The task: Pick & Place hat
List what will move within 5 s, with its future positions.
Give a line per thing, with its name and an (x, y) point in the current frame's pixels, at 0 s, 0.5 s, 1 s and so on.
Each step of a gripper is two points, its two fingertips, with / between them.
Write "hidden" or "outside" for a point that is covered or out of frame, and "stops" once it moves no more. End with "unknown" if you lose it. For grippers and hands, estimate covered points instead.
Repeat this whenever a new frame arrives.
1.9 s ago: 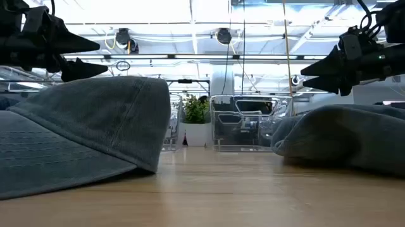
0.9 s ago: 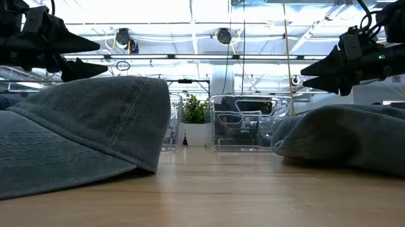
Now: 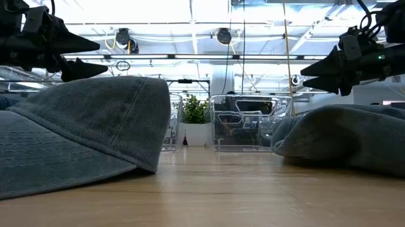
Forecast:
robot's right gripper: (299, 86)/(301, 94) (295, 58)/(299, 71) (291, 30)/(295, 45) outside/(290, 16) outside outside outside/(270, 4) outside outside outside (286, 1)/(295, 19)

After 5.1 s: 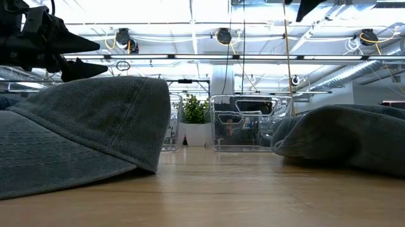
robot's right gripper: (283, 12)/(295, 25) (299, 64)/(312, 64) (293, 80)/(306, 79) (283, 80)/(297, 81) (289, 101)/(302, 99) (292, 119)/(307, 118) (299, 138)/(313, 137) (306, 137)/(308, 137) (312, 132)/(312, 132) (310, 127)/(310, 127) (308, 126)/(308, 126)

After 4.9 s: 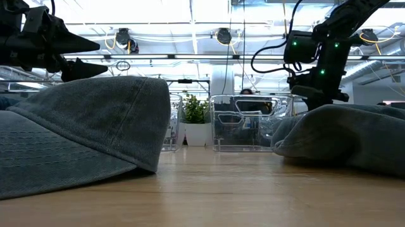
dark blue baseball cap: hidden (292, 130) (287, 123) (279, 105) (263, 65) (247, 33) (235, 24) (221, 14) (216, 0) (199, 0) (179, 0)
robot's right gripper: (309, 126)/(309, 126) (305, 118)/(305, 118) (300, 108)/(300, 108) (292, 96)/(292, 96) (272, 55)/(272, 55) (256, 26)/(256, 26) (251, 21)/(251, 21) (244, 2)/(244, 2) outside outside outside

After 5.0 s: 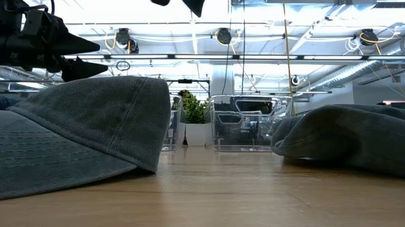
dark blue baseball cap: (179, 0) (166, 0) (165, 0) (165, 0) (168, 0) (178, 0) (189, 0) hidden hidden (201, 0) (199, 0)
robot's left gripper: (109, 69)/(101, 48) (110, 67)/(102, 43) (109, 70)/(103, 38) (109, 67)/(102, 36) (107, 36)/(96, 3) outside outside outside outside outside outside

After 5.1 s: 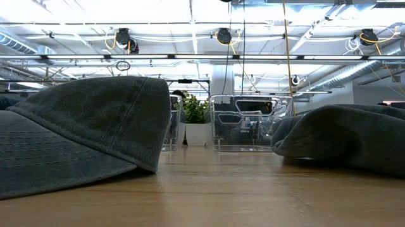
dark blue baseball cap: (199, 0) hidden (127, 0) (109, 3) (123, 33) (133, 46) (144, 59) (152, 71) (157, 83) (162, 95) (166, 97)
robot's left gripper: outside outside outside outside outside (147, 7)/(147, 7) (156, 30)/(156, 30) (157, 30)/(157, 30) (159, 41)/(159, 41) (162, 67)/(162, 67) (164, 69)/(163, 69)

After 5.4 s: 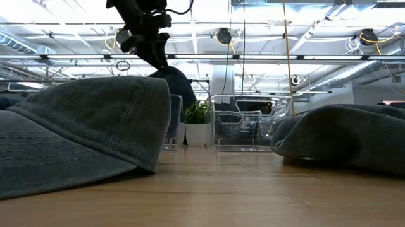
robot's left gripper: (166, 68)/(161, 70) (164, 45)/(162, 47) (150, 15)/outside outside outside outside stops
robot's right gripper: outside outside outside outside outside outside outside outside outside/(391, 29) outside outside

